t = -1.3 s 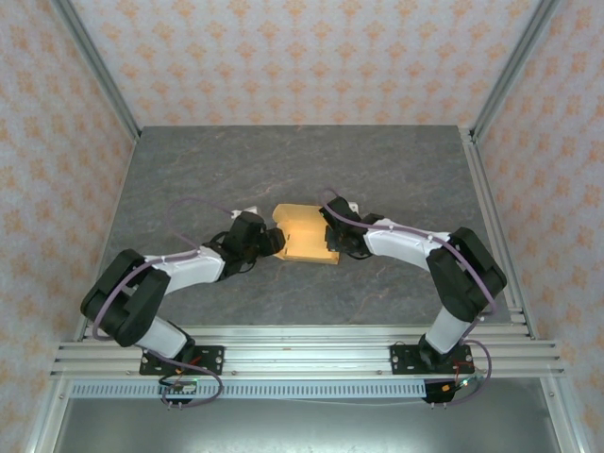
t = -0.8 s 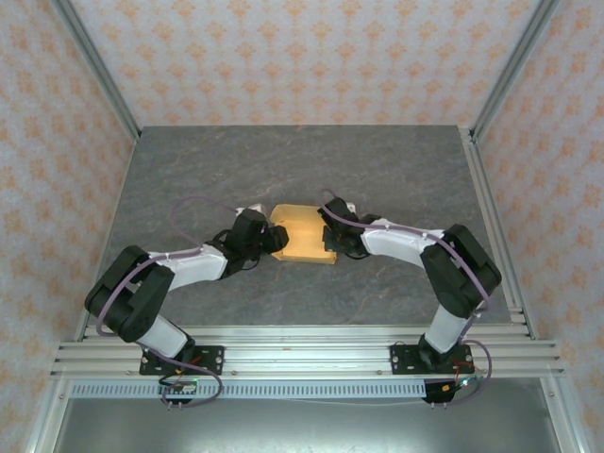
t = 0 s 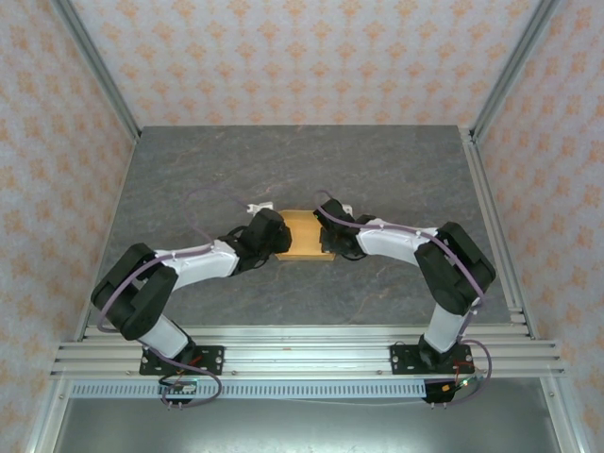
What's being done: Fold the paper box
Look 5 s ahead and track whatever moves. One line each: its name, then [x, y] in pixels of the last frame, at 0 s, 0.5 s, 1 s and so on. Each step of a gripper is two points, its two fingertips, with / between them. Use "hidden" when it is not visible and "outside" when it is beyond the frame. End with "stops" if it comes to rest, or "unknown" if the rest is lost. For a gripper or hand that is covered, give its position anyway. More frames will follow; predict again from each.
robot's left gripper: [275, 236]/[286, 234] [272, 233]/[285, 232] [268, 236]/[287, 234] [245, 240]/[263, 238] [254, 252]/[269, 247] [275, 242]/[285, 238] [274, 241]/[283, 239] [269, 238]/[277, 237] [274, 232]/[280, 231] [277, 240]/[279, 240] [271, 243]/[273, 243]

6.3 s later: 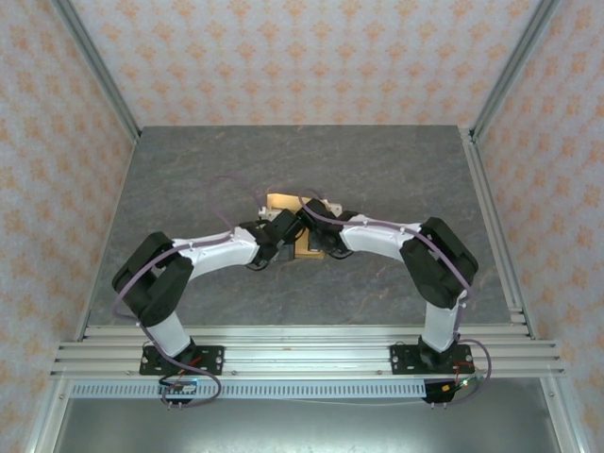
orange paper box: [296, 227] [290, 235] [288, 240] [291, 245] stops
robot's left gripper: [258, 245]/[285, 246] [254, 242]/[288, 243] [216, 230]/[246, 226] [215, 219]/[234, 214] [218, 215]/[238, 211] [218, 219]/[231, 216] [230, 230]/[239, 228] [246, 233]/[254, 232] [247, 231]/[254, 230] [220, 244]/[240, 240] [233, 255]/[256, 255]
robot's right gripper: [324, 242]/[325, 242] [318, 242]/[318, 242] [315, 250]/[330, 249] [308, 242]/[329, 241] [309, 249]/[334, 247] [328, 237]/[344, 236] [349, 231]/[355, 233] [331, 231]/[336, 232] [330, 231]/[336, 232] [342, 216]/[358, 213] [317, 228]/[335, 217]

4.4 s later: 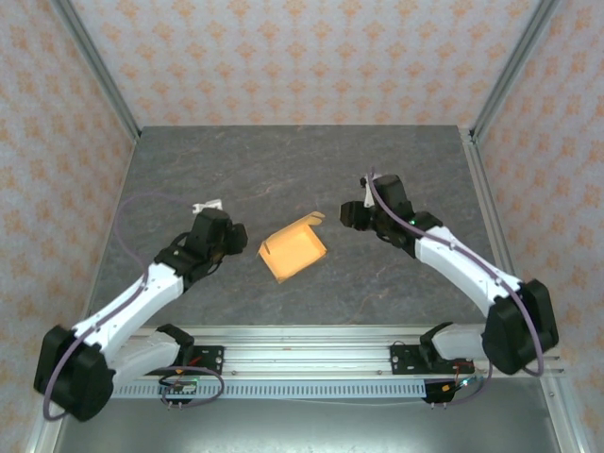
orange paper box: [292, 247] [292, 247] [292, 247] [290, 245] [286, 239] [284, 237] [283, 234] [282, 232] stops
robot's left gripper: [225, 234]/[240, 231] [231, 260]/[254, 259] [236, 254]/[260, 255] [240, 254]/[264, 256] [251, 241]/[266, 241] [242, 234]/[264, 233] [236, 230]/[260, 228] [247, 226]/[261, 226] [247, 214]/[261, 215] [256, 215]/[256, 215] [255, 223]/[255, 223]
robot's right gripper: [345, 211]/[358, 211] [322, 227]/[340, 217] [306, 224]/[321, 213] [307, 223]/[313, 218] [309, 224]/[312, 222] [311, 223]/[313, 221] [311, 222]/[313, 221] [312, 223]/[313, 222] [313, 223]/[314, 222] [312, 219]/[312, 219] [309, 219]/[309, 219]

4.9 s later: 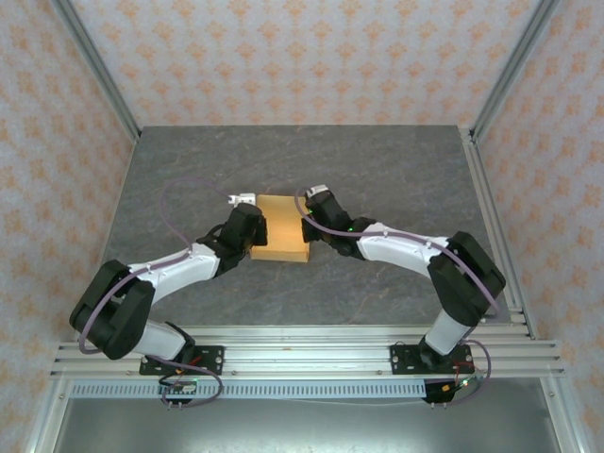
orange paper box: [280, 228] [277, 234] [272, 239] [267, 243] [270, 245] [285, 242] [294, 239] [293, 239] [290, 241] [287, 244] [285, 246]
robot's left gripper: [256, 222]/[256, 222] [249, 228]/[249, 228] [246, 232]/[246, 232] [240, 234]/[240, 234] [247, 236]/[247, 236] [268, 229]/[268, 229] [266, 236]/[273, 234] [262, 243]/[280, 241] [234, 244]/[257, 239] [251, 190]/[274, 190] [264, 209]/[283, 213]
robot's right gripper: [310, 219]/[310, 219] [303, 222]/[303, 222] [297, 228]/[297, 228] [291, 234]/[291, 234] [298, 231]/[298, 231] [319, 227]/[319, 227] [322, 229]/[322, 229] [324, 229]/[324, 229] [321, 230]/[321, 230] [316, 233]/[316, 233] [313, 239]/[316, 238]

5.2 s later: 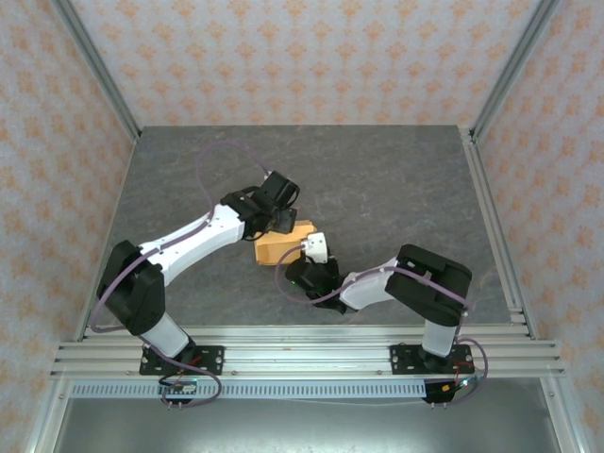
orange paper box: [285, 243] [287, 249] [285, 258] [285, 257] [285, 257] [285, 259] [285, 261] [283, 266] stops
robot's left gripper: [267, 213]/[286, 218] [268, 222]/[281, 226] [267, 219]/[279, 222] [267, 218]/[278, 221] [277, 206]/[290, 210] [279, 219]/[291, 222] [278, 222]/[290, 226] [278, 226]/[289, 229] [278, 227]/[290, 230] [243, 215]/[258, 215] [223, 259]/[228, 258]
robot's right gripper: [310, 248]/[319, 247] [312, 254]/[329, 250] [302, 257]/[327, 250] [296, 268]/[327, 258] [307, 271]/[340, 264] [338, 247]/[363, 250] [336, 256]/[349, 259] [321, 257]/[333, 260] [324, 254]/[334, 257] [332, 262]/[341, 263] [330, 250]/[333, 251]

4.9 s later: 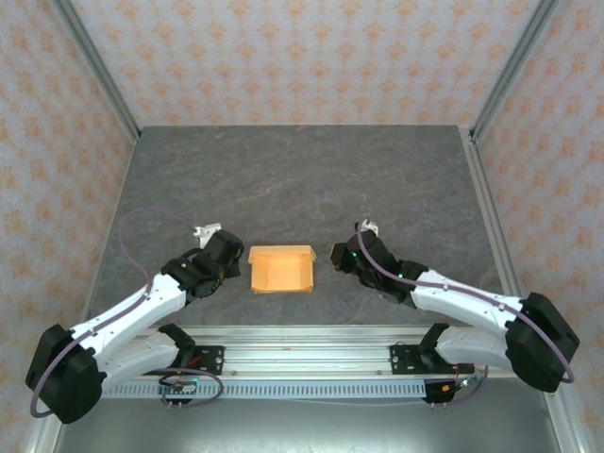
orange paper box: [282, 269] [281, 265] [280, 262] [277, 258] [275, 257] [273, 245] [272, 244] [271, 243] [270, 242] [271, 239] [275, 232]
robot's left gripper: [221, 258]/[227, 257] [237, 254]/[240, 253] [243, 255]/[244, 255] [239, 259]/[242, 258] [231, 266]/[244, 263] [241, 258]/[255, 256] [242, 252]/[253, 250] [221, 235]/[238, 233] [229, 232]/[245, 232] [233, 232]/[249, 233] [239, 231]/[251, 232]
robot's right gripper: [336, 249]/[340, 251] [312, 252]/[314, 252] [308, 253]/[310, 254] [310, 255]/[312, 255] [312, 257]/[314, 257] [307, 251]/[313, 252] [305, 253]/[317, 254] [306, 247]/[326, 249] [288, 267]/[316, 272] [286, 248]/[307, 254] [291, 249]/[305, 253]

